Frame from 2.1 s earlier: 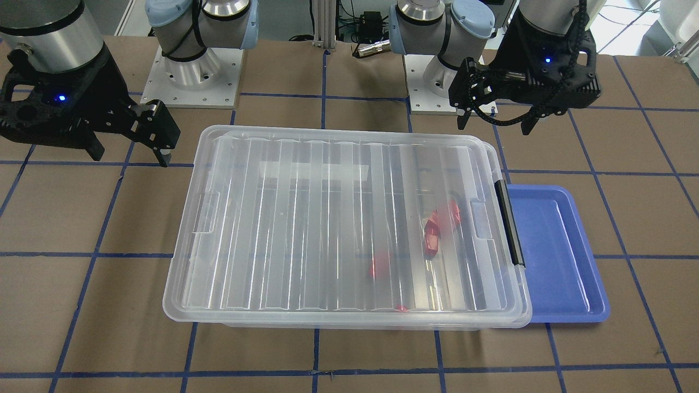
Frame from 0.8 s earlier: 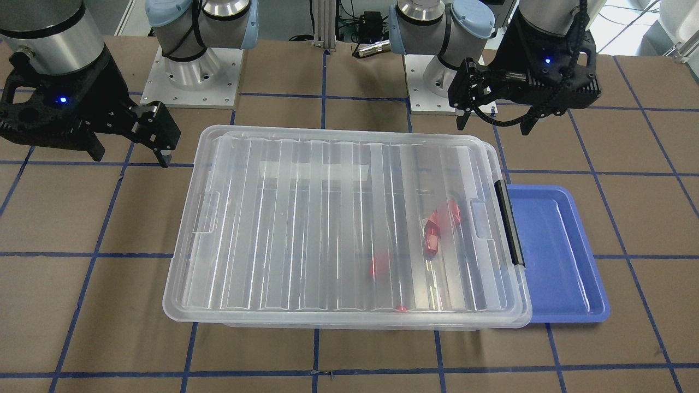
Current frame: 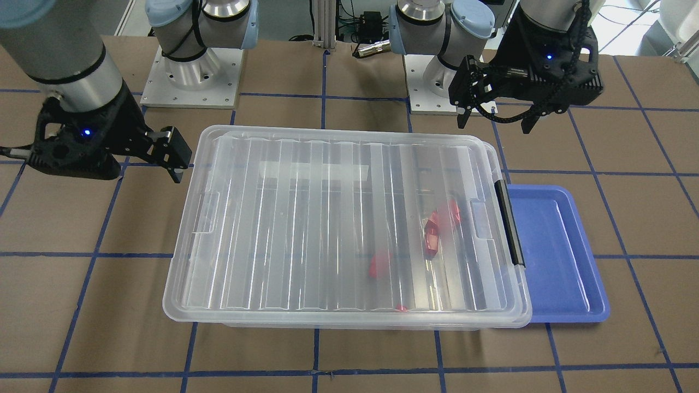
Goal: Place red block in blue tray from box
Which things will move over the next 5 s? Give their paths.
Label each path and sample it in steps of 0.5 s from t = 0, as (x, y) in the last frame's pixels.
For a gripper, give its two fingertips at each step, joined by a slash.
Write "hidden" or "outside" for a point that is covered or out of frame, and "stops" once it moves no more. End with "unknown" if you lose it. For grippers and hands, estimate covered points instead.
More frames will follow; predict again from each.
clear plastic box lid: (348, 223) (348, 223) (348, 223) (348, 223) (330, 222) (304, 222) (282, 221) (261, 221) (244, 221) (235, 221) (232, 221)
robot's left gripper: (520, 131)/(462, 126) (521, 131)/(462, 126) (521, 131)/(462, 126) (521, 131)/(463, 126) (519, 133)/(462, 128) (519, 139)/(462, 134) (513, 153)/(459, 148) (503, 179)/(451, 173) (495, 199)/(446, 193) (483, 215)/(437, 208) (460, 240)/(419, 232)
robot's right gripper: (177, 178)/(120, 172) (194, 209)/(143, 205) (199, 214)/(151, 211) (200, 214)/(153, 210) (179, 219)/(131, 213) (154, 223)/(106, 213) (123, 221)/(75, 209) (109, 221)/(59, 210) (89, 220)/(39, 208) (77, 216)/(27, 204) (84, 197)/(29, 188)

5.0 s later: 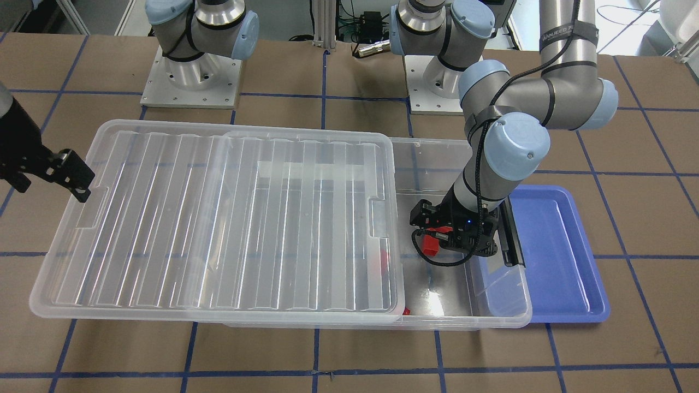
red block: (430, 243) (430, 243) (431, 243) (433, 243) (435, 243) (449, 238) (504, 241) (557, 247) (556, 255) (541, 262) (538, 263)
robot's left gripper: (461, 240)/(419, 232) (454, 245)/(414, 237) (448, 243)/(410, 237) (444, 250)/(411, 245) (436, 248)/(423, 246) (454, 242)/(438, 240) (504, 243)/(486, 241) (570, 252)/(555, 248) (561, 260)/(547, 257) (550, 260)/(535, 257) (572, 251)/(534, 244)
robot's right gripper: (84, 198)/(28, 189) (128, 169)/(69, 164) (145, 150)/(87, 145) (164, 145)/(106, 141) (167, 148)/(108, 143) (145, 153)/(86, 148) (56, 161)/outside (49, 169)/outside (53, 186)/(2, 179) (63, 194)/(14, 187) (71, 196)/(23, 189)

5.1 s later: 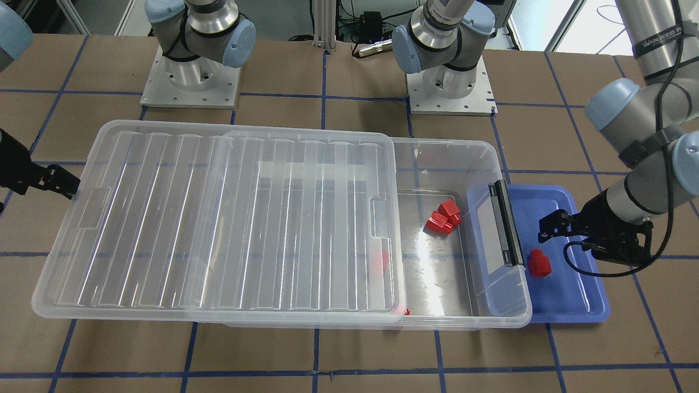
clear plastic box lid: (234, 221) (261, 221) (289, 222) (309, 223) (321, 223) (333, 223) stops
robot's left gripper: (578, 247)/(539, 240) (578, 223)/(533, 216) (544, 175)/(491, 171) (520, 143)/(464, 140) (519, 139)/(463, 137) (515, 142)/(459, 141) (509, 138)/(454, 136) (508, 145)/(454, 144) (515, 138)/(459, 137) (511, 138)/(456, 137) (509, 139)/(454, 138)
robot's right gripper: (74, 196)/(26, 190) (97, 200)/(49, 195) (131, 203)/(82, 202) (156, 203)/(107, 204) (173, 201)/(124, 204) (161, 197)/(107, 201) (182, 159)/(122, 163) (188, 152)/(126, 155) stops

